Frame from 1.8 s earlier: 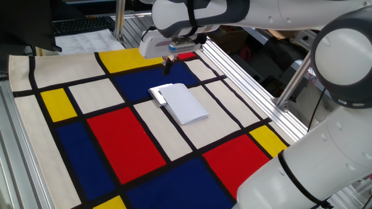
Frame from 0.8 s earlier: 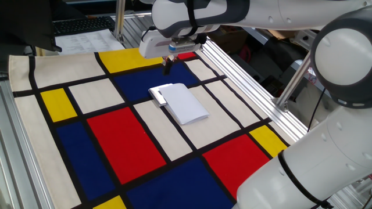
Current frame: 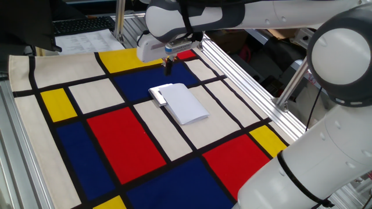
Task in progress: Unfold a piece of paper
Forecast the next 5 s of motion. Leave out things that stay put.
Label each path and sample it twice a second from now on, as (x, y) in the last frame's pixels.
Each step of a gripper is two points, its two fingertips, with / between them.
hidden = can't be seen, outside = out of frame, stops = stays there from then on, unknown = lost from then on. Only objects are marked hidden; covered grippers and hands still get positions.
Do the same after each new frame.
gripper: (167, 74)/(167, 74) (167, 76)/(167, 76) (167, 78)/(167, 78) (167, 79)/(167, 79) (167, 84)/(167, 84) (167, 84)/(167, 84) (168, 84)/(168, 84) (161, 90)/(161, 90) (158, 96)/(158, 96) (159, 98)/(159, 98) (160, 105)/(160, 105)

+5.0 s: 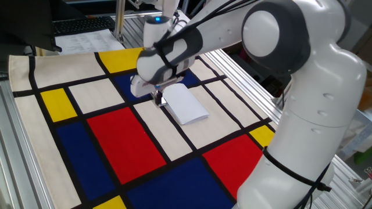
gripper: (159, 104)/(159, 104) (163, 105)/(163, 105) (165, 107)/(165, 107) (165, 109)/(165, 109) (167, 110)/(167, 110) (168, 110)/(168, 110) (170, 110)/(170, 110) (171, 108)/(171, 108) (174, 104)/(174, 104) (179, 99)/(179, 99) (184, 94)/(184, 94)

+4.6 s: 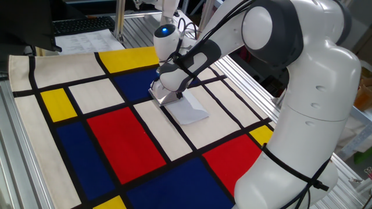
white sheet of paper: (185, 103) (186, 103) (186, 102) (188, 101) (189, 100) (192, 98) (195, 97) (196, 96) (196, 101) stops
gripper: (180, 97)/(180, 97) (187, 93)/(187, 93) (190, 88)/(190, 88) (194, 82)/(194, 82) (198, 78)/(198, 78) (201, 74)/(201, 74) (202, 72)/(202, 72) (201, 72)/(201, 72) (196, 70)/(196, 70) (187, 67)/(187, 67) (178, 69)/(178, 69)

